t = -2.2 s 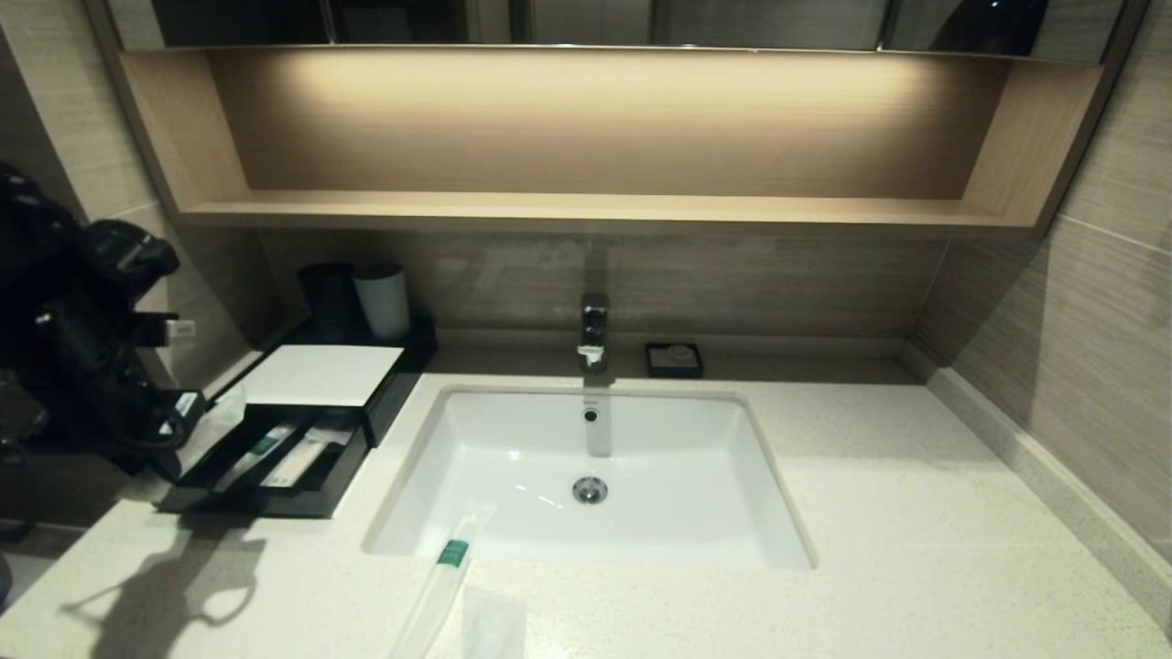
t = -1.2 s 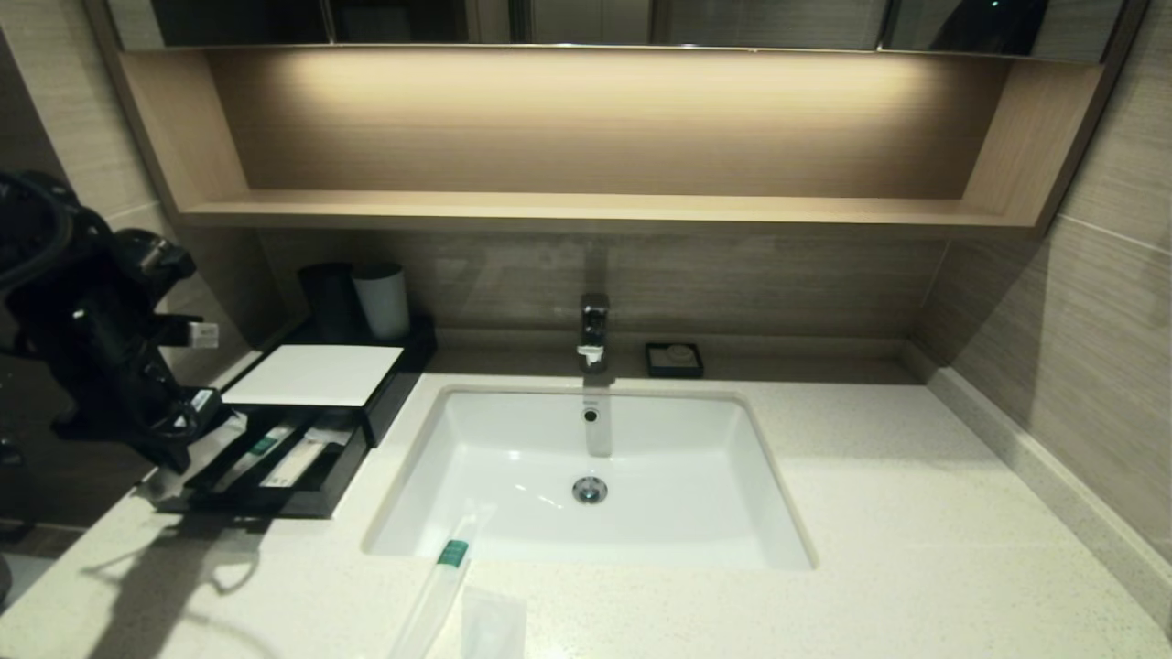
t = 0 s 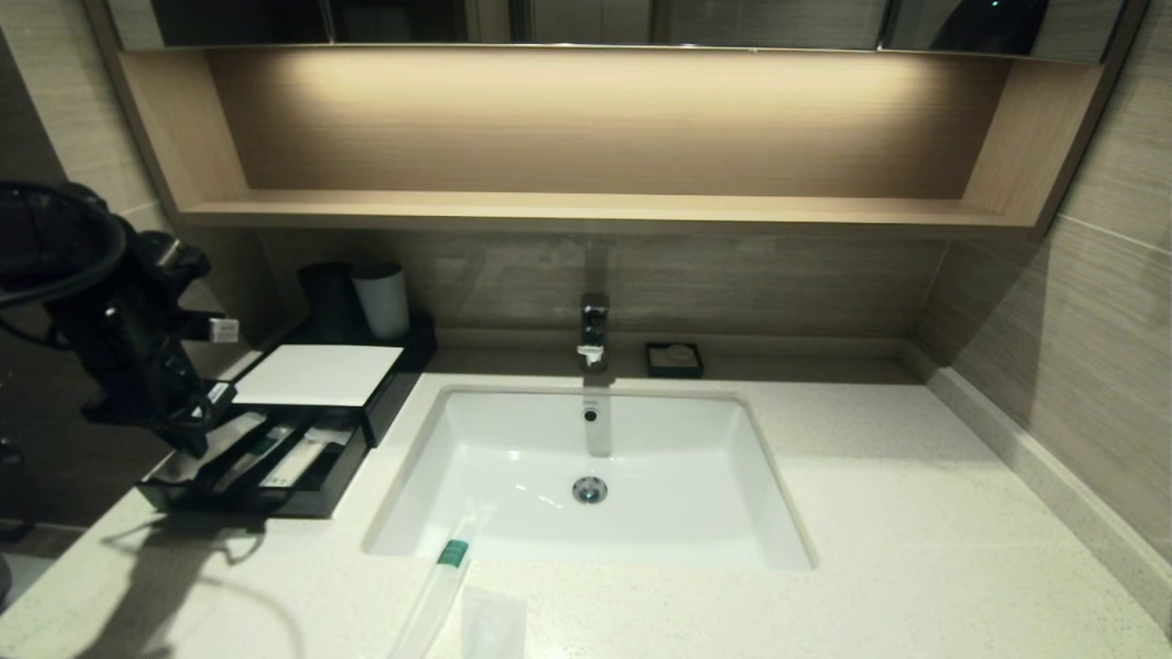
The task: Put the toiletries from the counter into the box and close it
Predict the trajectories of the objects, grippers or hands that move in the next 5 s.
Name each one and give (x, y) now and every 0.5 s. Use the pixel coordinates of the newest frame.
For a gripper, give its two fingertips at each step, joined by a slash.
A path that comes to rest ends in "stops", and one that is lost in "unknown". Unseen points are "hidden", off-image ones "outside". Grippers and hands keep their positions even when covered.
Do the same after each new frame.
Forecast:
robot's left gripper: (196, 455)/(199, 455) (208, 451)/(210, 451) (223, 442)/(225, 442) (232, 438)/(234, 439) (231, 434)/(233, 435) (222, 438)/(225, 439) (199, 429)/(247, 439) (172, 387)/(250, 399) (215, 382)/(259, 383) (253, 468)/(255, 468) (242, 624)/(244, 625)

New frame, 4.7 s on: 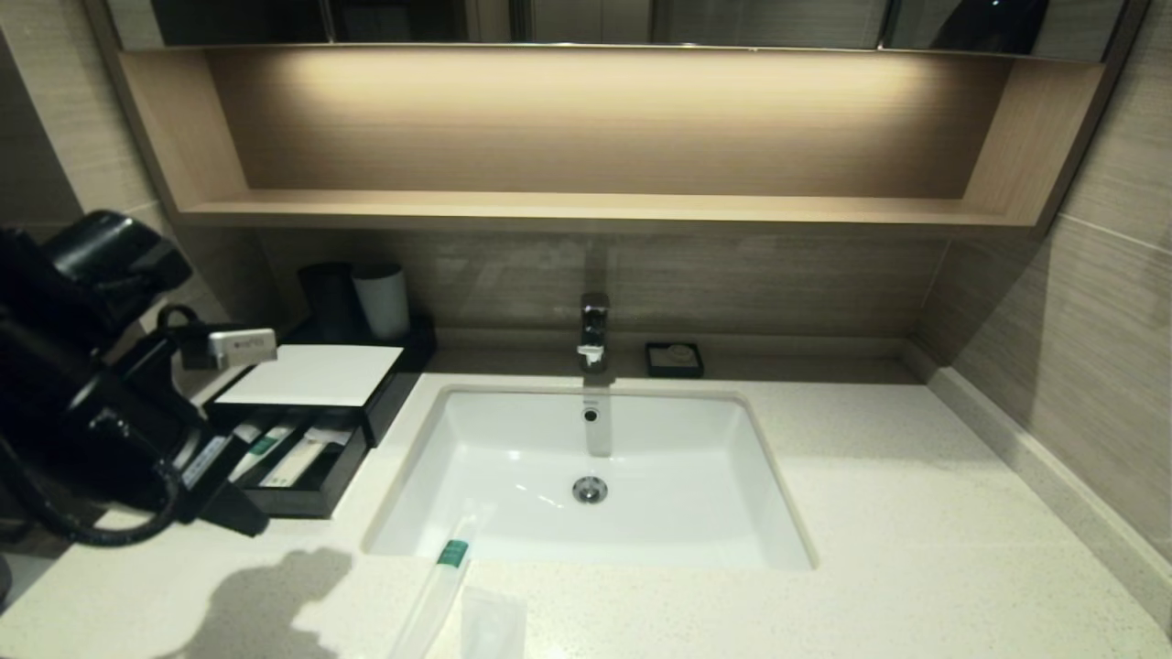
robot's left gripper: (256, 524)/(259, 525) outside outside outside outside (342, 615)/(344, 617) (394, 552)/(396, 552) (433, 530)/(435, 530) (454, 527)/(456, 528) (459, 525)/(462, 525) (444, 520)/(484, 527)

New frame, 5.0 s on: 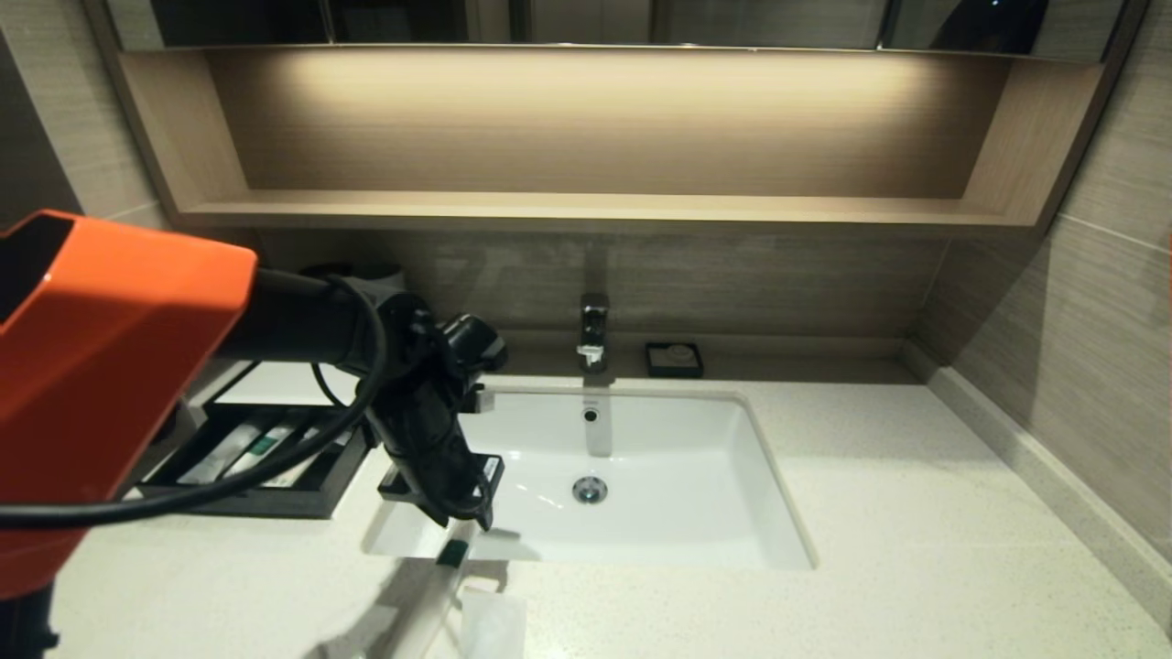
long toothbrush packet with green label: (438, 588) (438, 588) (438, 588) (438, 588) (438, 588) (447, 592) (438, 582) (391, 554) (306, 525) (247, 502) (224, 487)
small translucent sachet: (493, 630) (493, 630) (493, 630) (493, 630) (493, 630) (534, 634) (550, 634) stops
robot's left gripper: (444, 520)/(484, 527) (435, 515)/(504, 527) (430, 519)/(508, 533) (424, 521)/(506, 538) (437, 526)/(490, 538) (458, 529)/(467, 531) (448, 507)/(457, 509) (402, 471)/(412, 473) (320, 436)/(331, 438) (261, 418)/(271, 420) (242, 411)/(253, 413)

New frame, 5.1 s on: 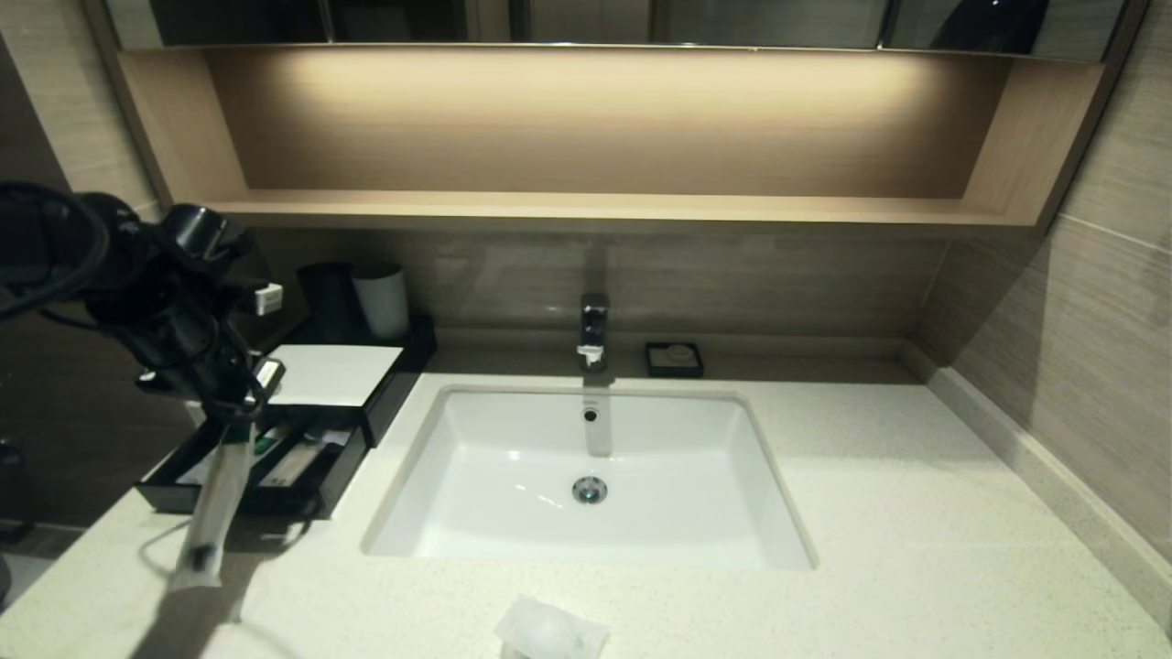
robot's left gripper: (240, 410)/(251, 412) (222, 401)/(232, 404) (229, 397)/(239, 399) (232, 402)/(241, 404) (227, 405)/(249, 410) (208, 403)/(271, 417) (179, 384)/(268, 392) (215, 427)/(267, 416) (228, 457)/(231, 456) (199, 497)/(202, 495) (190, 518)/(193, 516)

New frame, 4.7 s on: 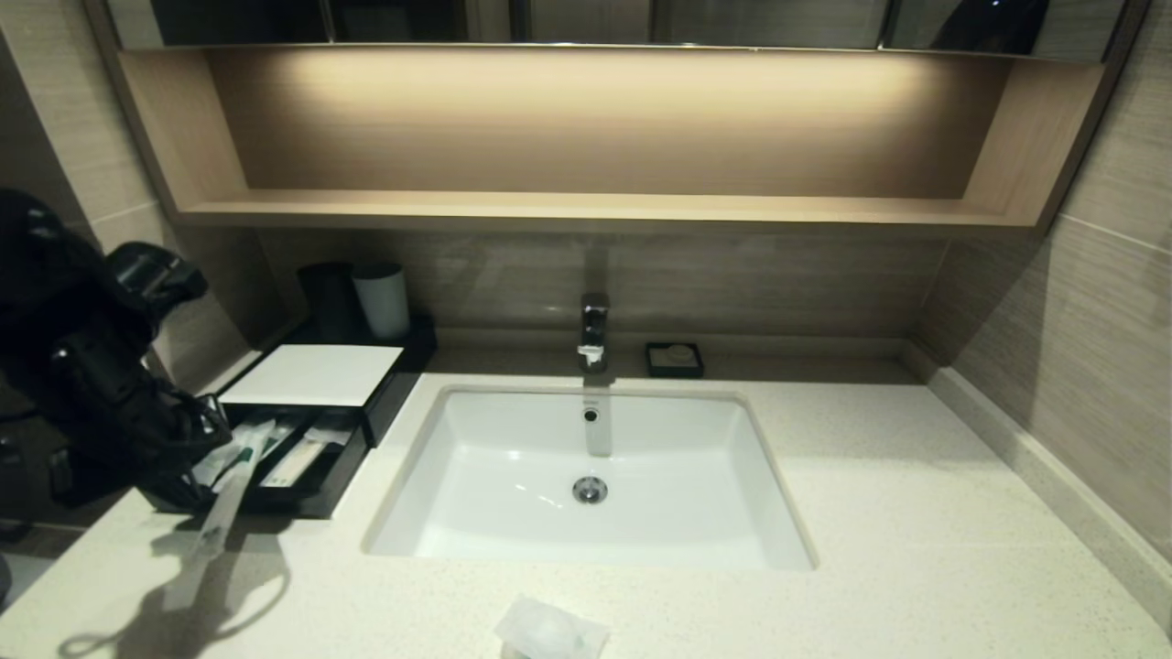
long toothbrush packet with green label: (231, 489) (231, 489) (231, 489) (231, 489) (231, 489) (231, 489) (231, 489) (230, 488) (222, 481) (197, 470) (165, 457)
robot's left gripper: (188, 501)/(191, 500) (201, 531)/(204, 529) (204, 539)/(207, 538) (173, 547)/(236, 515) (155, 561)/(255, 510) (151, 569)/(263, 512) (155, 574)/(271, 513) (186, 556)/(255, 519) (217, 536)/(220, 534) (201, 503)/(204, 501) (157, 497)/(161, 496)

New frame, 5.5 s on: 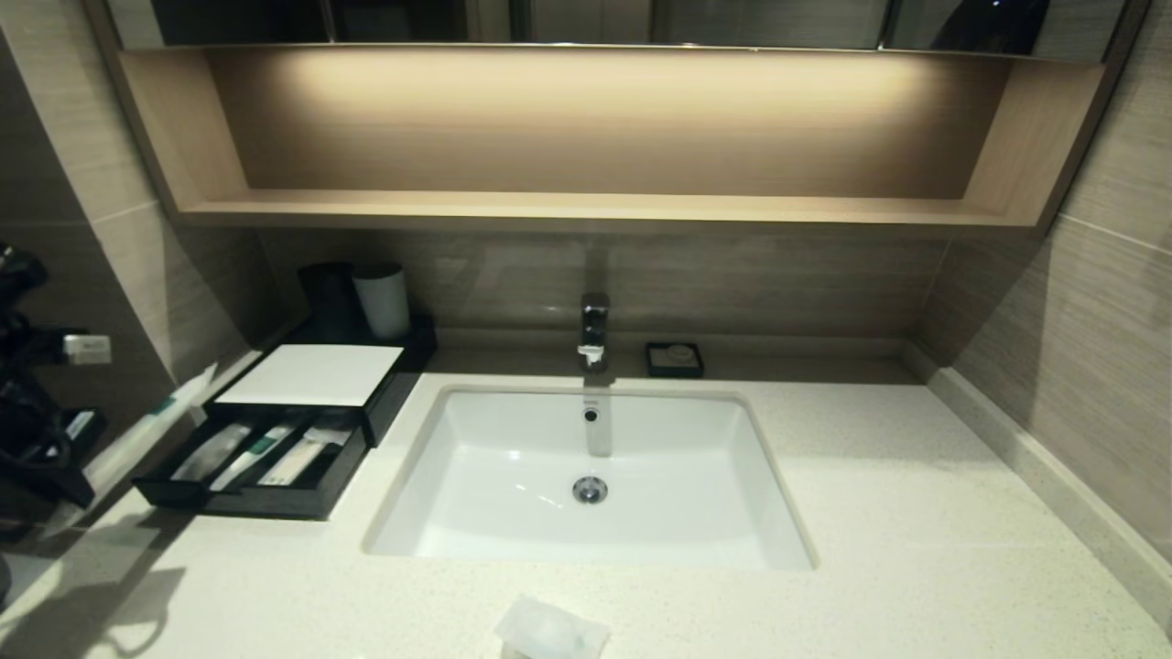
long toothbrush packet with green label: (135, 445) (144, 447) (153, 448) (166, 455) (181, 463) (191, 463) (198, 456) (205, 450) (216, 444) (223, 443) (230, 441)
robot's left gripper: (78, 506)/(82, 505) (69, 515)/(71, 516) (86, 491)/(88, 492) (108, 501)/(111, 502) (126, 500)/(128, 501) (152, 492)/(154, 492) (170, 480)/(172, 480) (180, 468)/(183, 468) (191, 458)/(194, 458) (196, 460)/(199, 460) (204, 460)/(207, 461)

